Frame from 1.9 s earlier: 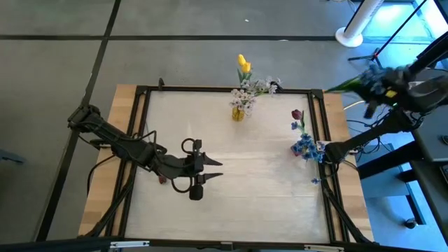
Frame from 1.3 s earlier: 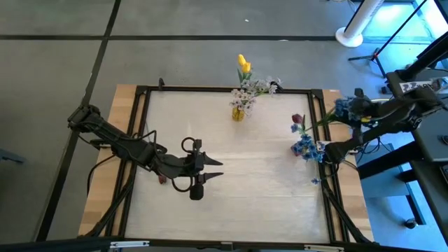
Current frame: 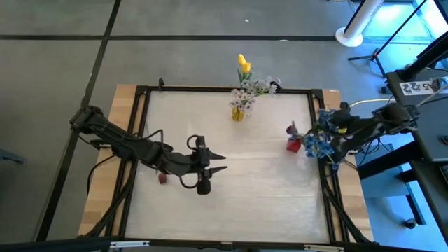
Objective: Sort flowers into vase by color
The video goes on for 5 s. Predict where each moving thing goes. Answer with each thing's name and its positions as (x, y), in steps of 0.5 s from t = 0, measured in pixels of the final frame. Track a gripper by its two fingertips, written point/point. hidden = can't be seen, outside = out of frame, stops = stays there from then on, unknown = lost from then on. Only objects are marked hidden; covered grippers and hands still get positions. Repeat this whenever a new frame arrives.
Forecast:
blue flower bunch: (320, 127) (314, 130) (314, 130) (314, 132) (316, 136) stops
dark red tulip: (156, 157) (156, 157) (156, 157) (156, 157) (156, 157) (156, 157) (160, 157) (199, 165) (208, 161) (214, 156) (215, 151)
robot's left gripper: (226, 158)/(227, 166) (210, 160)/(211, 166) (166, 159)/(167, 165) (152, 159)/(148, 165) (152, 159)/(148, 164) (157, 161)/(152, 164) (161, 161)/(160, 162) (202, 166)/(202, 166) (219, 172)/(219, 172) (224, 158)/(224, 158) (224, 151)/(225, 155)
robot's right gripper: (317, 127)/(317, 126) (311, 136)/(314, 127) (317, 129)/(322, 114) (316, 127)/(320, 112) (310, 126)/(315, 110) (308, 123)/(314, 107) (308, 118)/(312, 101) (280, 134)/(284, 113) (239, 169)/(240, 148) (218, 162)/(219, 150) (218, 152)/(218, 151)

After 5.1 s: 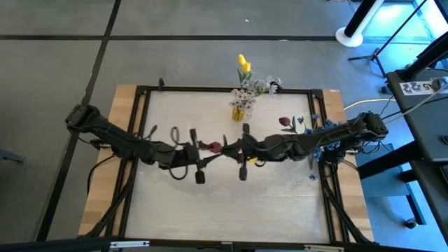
dark red tulip: (216, 150) (279, 88) (306, 80) (312, 98) (306, 109) (304, 116) (305, 121) (306, 126) (309, 126) (313, 124) (300, 116)
robot's left gripper: (220, 147)/(221, 153) (202, 152)/(202, 161) (204, 151)/(204, 159) (205, 146)/(206, 154) (205, 146)/(206, 154) (205, 144)/(206, 151) (203, 151)/(202, 159) (209, 142)/(207, 149) (207, 132)/(205, 138) (206, 127)/(204, 133) (203, 122)/(202, 128)
robot's right gripper: (220, 150)/(220, 149) (282, 80)/(282, 80) (306, 70)/(306, 70) (313, 91)/(313, 91) (303, 99)/(303, 99) (300, 101)/(300, 101) (304, 113)/(304, 113) (306, 121)/(306, 119) (309, 121)/(312, 113) (315, 129)/(318, 119) (314, 125)/(318, 115)

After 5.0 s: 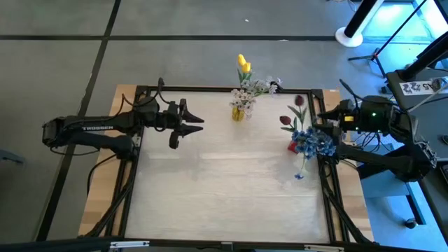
robot's left gripper: (203, 122)/(202, 128) (200, 125)/(199, 132) (200, 127)/(198, 133) (200, 138)/(197, 145) (200, 139)/(197, 146) (199, 137)/(197, 144) (199, 137)/(197, 144) (199, 137)/(197, 143) (203, 142)/(200, 149) (218, 144)/(215, 150) (211, 138)/(210, 143)
robot's right gripper: (314, 125)/(318, 115) (318, 96)/(326, 88) (328, 86)/(339, 88) (322, 92)/(329, 93) (332, 85)/(336, 82) (306, 118)/(302, 110) (313, 166)/(304, 158) (342, 202)/(329, 197) (337, 214)/(337, 214) (333, 206)/(333, 206) (326, 204)/(326, 204)

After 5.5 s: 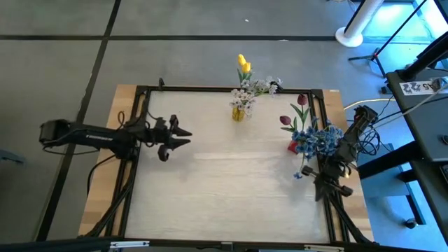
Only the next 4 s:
dark red tulip: (302, 116) (302, 116) (302, 115) (308, 111) (309, 110) stops
dark red tulip: (290, 126) (290, 126) (292, 122) (292, 121) (293, 120) stops
blue flower bunch: (305, 146) (302, 141) (302, 131) (302, 129) stops
robot's left gripper: (191, 135)/(190, 141) (183, 135)/(181, 141) (183, 126)/(183, 131) (184, 140)/(184, 146) (182, 142)/(181, 148) (176, 142)/(176, 149) stops
robot's right gripper: (315, 201)/(315, 201) (293, 179)/(293, 179) (285, 162)/(285, 162) (283, 158)/(283, 158) stops

